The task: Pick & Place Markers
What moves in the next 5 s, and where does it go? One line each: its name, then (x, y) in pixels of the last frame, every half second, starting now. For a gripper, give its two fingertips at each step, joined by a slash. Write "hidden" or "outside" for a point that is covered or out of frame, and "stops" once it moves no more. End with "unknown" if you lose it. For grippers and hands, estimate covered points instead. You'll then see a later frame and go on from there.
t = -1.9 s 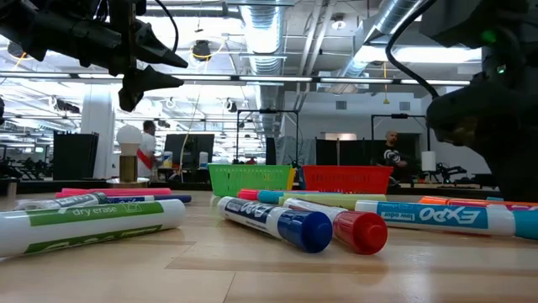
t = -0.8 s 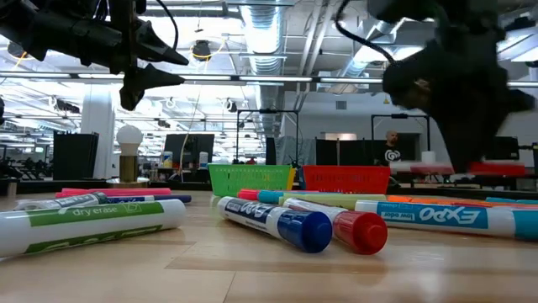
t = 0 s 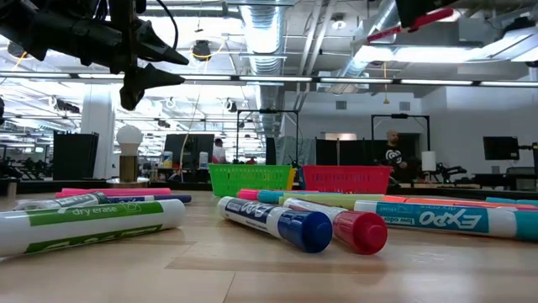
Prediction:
thin red marker: (402, 28) (383, 41) (369, 63) (358, 90) (347, 118) (341, 145) hidden hidden hidden hidden hidden
robot's left gripper: (186, 81)/(188, 64) (187, 80)/(188, 63) (188, 77)/(189, 60) (189, 74)/(190, 56) (189, 73)/(191, 56) (190, 73)/(191, 56) (190, 72)/(191, 55) (190, 71)/(191, 54) (190, 71)/(191, 53) stops
robot's right gripper: (408, 29)/(411, 31) (396, 37)/(399, 39) (354, 81)/(356, 82) (349, 121)/(348, 121) (342, 132)/(341, 132) (352, 149)/(350, 149) (356, 171)/(354, 171) (356, 188)/(354, 188) (354, 190)/(352, 189) (353, 183)/(349, 183) (343, 140)/(340, 143)

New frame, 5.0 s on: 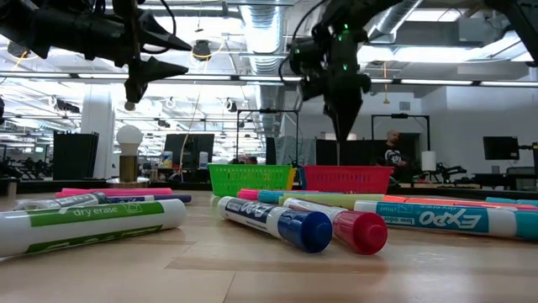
robot's left gripper: (190, 70)/(191, 50) (184, 54)/(180, 25) outside (236, 7)/outside (186, 32)/outside (160, 126)/(166, 108) (159, 173)/(167, 167) (156, 187)/(164, 185) (153, 194)/(161, 192) (152, 199)/(161, 198) (144, 216)/(151, 217)
robot's right gripper: (343, 140)/(340, 143) (331, 63)/(330, 71) (363, 34)/(363, 44) (396, 14)/(393, 28) (421, 12)/(416, 26) (420, 56)/(415, 69) (417, 83)/(414, 96) stops

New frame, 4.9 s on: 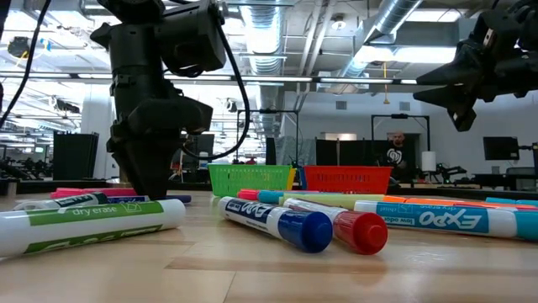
thin dark blue marker: (143, 199) (148, 200) (148, 200) (194, 93) (235, 24) (274, 20) (294, 33) (294, 32) (291, 31) stops
robot's left gripper: (143, 216)/(151, 218) (147, 217)/(150, 218) (154, 208)/(156, 208) (198, 106)/(200, 102) (256, 7)/outside (284, 18)/(285, 10) (302, 29)/(303, 22) stops
robot's right gripper: (415, 84)/(413, 97) (415, 84)/(413, 97) (415, 84)/(413, 97) (415, 85)/(413, 97) (415, 85)/(412, 98) (409, 59)/(407, 72) (400, 40)/(396, 60) (351, 33)/(348, 65) (298, 32)/(299, 64) (281, 19)/(281, 53) (281, 31)/(281, 44)

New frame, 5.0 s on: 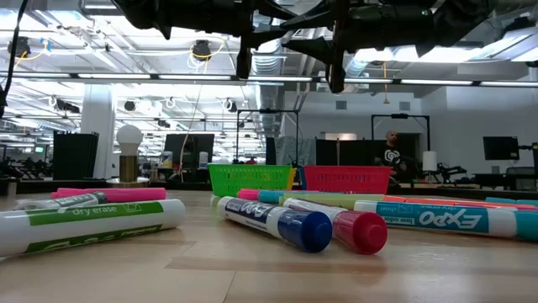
thin dark blue marker: (288, 30) (293, 39) (298, 47) (303, 56) (341, 61) (364, 70) (355, 97) (345, 142) (346, 161) hidden hidden
robot's left gripper: (302, 26)/(304, 19) (302, 26)/(304, 16) (295, 27)/(297, 6) (250, 36)/(253, 20) (228, 76)/(233, 64) (202, 128)/(207, 119) (213, 120)/(217, 111) (215, 117)/(220, 108) stops
robot's right gripper: (281, 31)/(281, 44) (280, 31)/(280, 37) (281, 34)/(281, 40) (293, 61)/(294, 67) (347, 86)/(348, 90) (367, 85)/(368, 87) (358, 114)/(358, 115) (358, 153)/(358, 153) (349, 173)/(349, 173) (340, 174)/(340, 175) (342, 175)/(342, 175)

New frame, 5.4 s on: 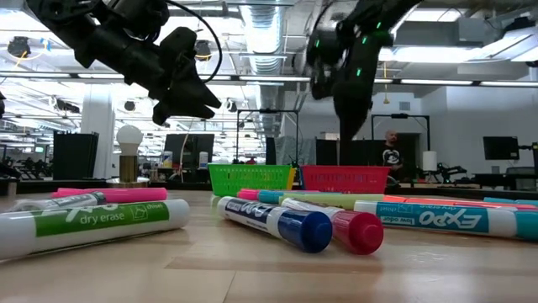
pink Expo marker: hidden hidden hidden hidden hidden hidden hidden hidden hidden (498, 125) (406, 75)
robot's left gripper: (216, 116)/(220, 106) (216, 113)/(220, 102) (216, 108)/(218, 96) (216, 107)/(218, 96) (217, 106)/(218, 95) (217, 106)/(218, 95) (217, 106)/(218, 95) (217, 106)/(218, 95) (217, 105)/(219, 94) (219, 101)/(221, 90) (229, 81)/(230, 66)
robot's right gripper: (342, 148)/(342, 148) (357, 89)/(357, 90) (410, 69)/(408, 72) (486, 56)/(484, 60) outside outside outside outside outside outside (421, 63)/(420, 75)

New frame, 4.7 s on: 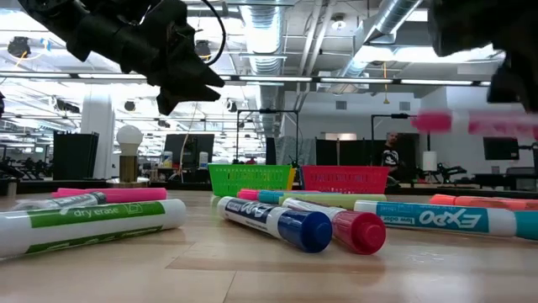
pink Expo marker: (498, 125) (346, 42) (280, 7) (258, 3) (230, 15) (229, 14) (227, 12) (225, 11) (230, 16) (234, 21) (236, 24)
robot's left gripper: (222, 97)/(224, 85) (233, 51)/(230, 32) (234, 20)/outside (239, 15)/outside (240, 13)/outside (239, 13)/outside (238, 5)/outside (238, 6)/outside (239, 22)/(238, 14) (240, 26)/(239, 18) (250, 26)/(251, 19)
robot's right gripper: outside (343, 40)/(344, 52) (271, 0)/(272, 11) outside/(250, 8) (226, 12)/(227, 22) (220, 7)/(221, 17) (220, 7)/(222, 19) outside/(222, 25) (225, 6)/(227, 41) (242, 25)/(246, 56) (268, 18)/(269, 43)

